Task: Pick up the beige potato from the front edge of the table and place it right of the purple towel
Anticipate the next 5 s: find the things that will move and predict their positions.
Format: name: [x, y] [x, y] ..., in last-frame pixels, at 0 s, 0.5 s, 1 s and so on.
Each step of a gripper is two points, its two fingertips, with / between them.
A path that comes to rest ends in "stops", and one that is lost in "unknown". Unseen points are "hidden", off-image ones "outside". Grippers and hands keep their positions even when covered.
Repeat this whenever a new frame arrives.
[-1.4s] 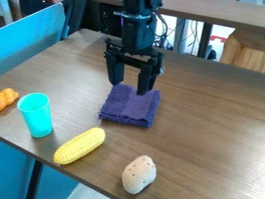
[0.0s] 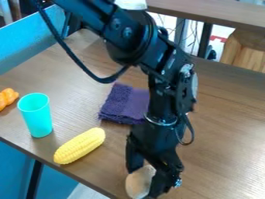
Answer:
beige potato: [142, 182] [141, 178] [168, 150] [215, 121] [221, 120] [216, 121] [219, 122] [223, 124] [226, 125] stops
black robot gripper: [134, 171]/[152, 197] [133, 173]/[152, 194] [160, 147]/[180, 164] [205, 120]/[226, 133] [211, 119]/[231, 131] [202, 122]/[226, 133] [177, 118]/[202, 131] [148, 112]/[174, 127] [120, 107]/[146, 124] [87, 116]/[110, 132] [81, 118]/[103, 133]

